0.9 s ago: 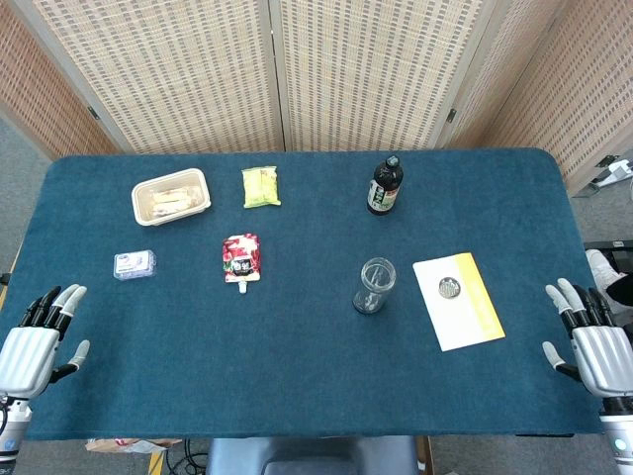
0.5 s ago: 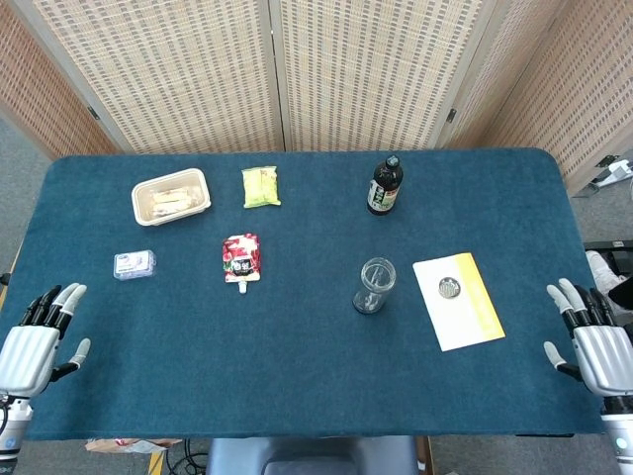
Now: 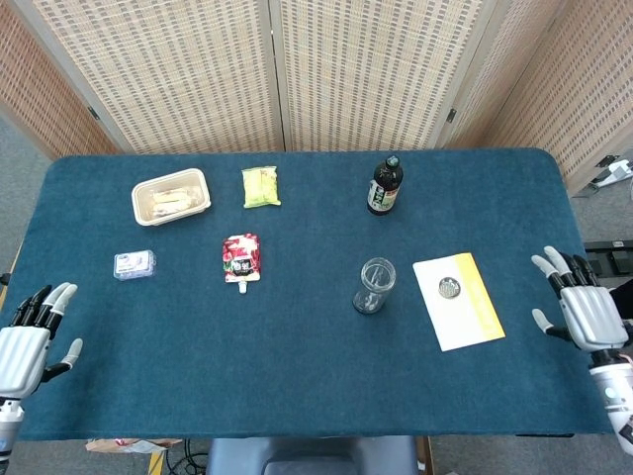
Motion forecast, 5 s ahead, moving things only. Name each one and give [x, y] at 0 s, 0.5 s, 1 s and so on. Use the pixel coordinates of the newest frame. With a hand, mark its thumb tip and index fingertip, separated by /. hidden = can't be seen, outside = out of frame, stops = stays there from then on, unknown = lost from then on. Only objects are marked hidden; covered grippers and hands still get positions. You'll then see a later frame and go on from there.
round metal strainer: [449, 287] [449, 287] [449, 287] [449, 287] [449, 287] [449, 287] [446, 286] [437, 282] [421, 272] [399, 262] [383, 268]
left robot hand: [79, 341]/[74, 287] [78, 343]/[73, 288] [74, 345]/[68, 289] [70, 345]/[63, 289] [66, 345]/[59, 289] [64, 345]/[56, 288] [64, 345]/[54, 287] [64, 344]/[55, 287] [64, 344]/[55, 287] [57, 343]/[45, 286] [49, 345]/[35, 287]
right robot hand: [535, 312]/[534, 258] [498, 288]/[491, 261] [481, 289]/[475, 268] [465, 292]/[460, 275] [456, 290]/[453, 279] [453, 292]/[450, 283] [450, 291]/[448, 281] [443, 286]/[441, 276] [428, 274]/[425, 265] [406, 263]/[402, 254] [386, 266]/[382, 258]

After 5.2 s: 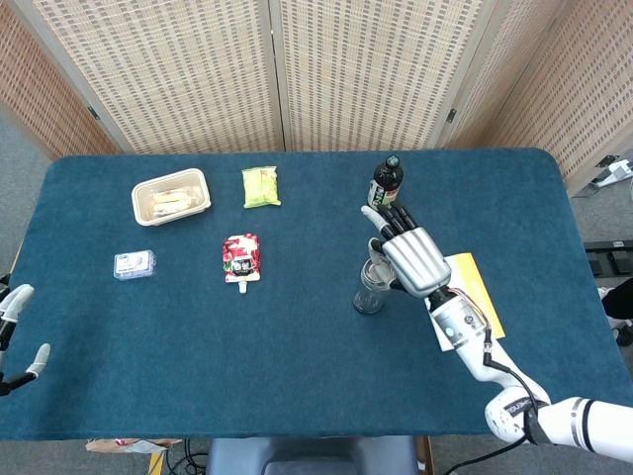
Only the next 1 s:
right robot hand: [379, 269]/[375, 260] [393, 276]/[377, 250] [409, 276]/[392, 236]

